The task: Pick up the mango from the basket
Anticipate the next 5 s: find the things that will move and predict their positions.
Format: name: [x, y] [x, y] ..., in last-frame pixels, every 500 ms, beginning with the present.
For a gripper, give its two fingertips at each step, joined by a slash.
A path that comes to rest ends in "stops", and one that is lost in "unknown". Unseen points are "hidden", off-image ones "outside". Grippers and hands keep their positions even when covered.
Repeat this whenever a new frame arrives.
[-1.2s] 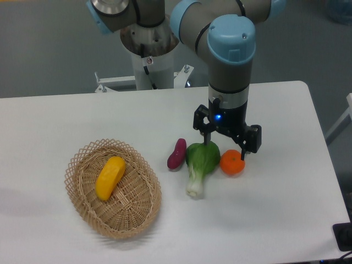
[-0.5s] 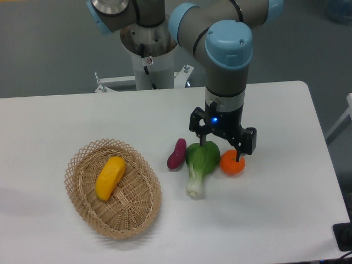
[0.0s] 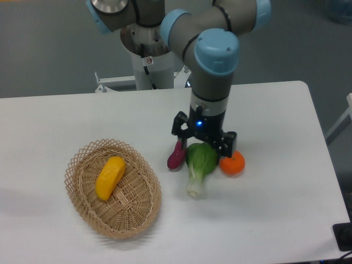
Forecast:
yellow mango: [110, 178] [110, 178] [110, 178] [110, 178] [110, 178] [110, 178] [111, 178] [111, 181] [137, 187] [199, 183] [247, 170]
gripper: [217, 161]/[186, 147] [174, 172]/[142, 161] [132, 188]/[101, 179] [120, 185]/[93, 175] [119, 185]/[92, 176] [118, 185]/[91, 176] [117, 185]/[98, 179] [115, 185]/[101, 181] [132, 194]/[117, 189] [197, 192]/[178, 188] [259, 173]/[240, 169]

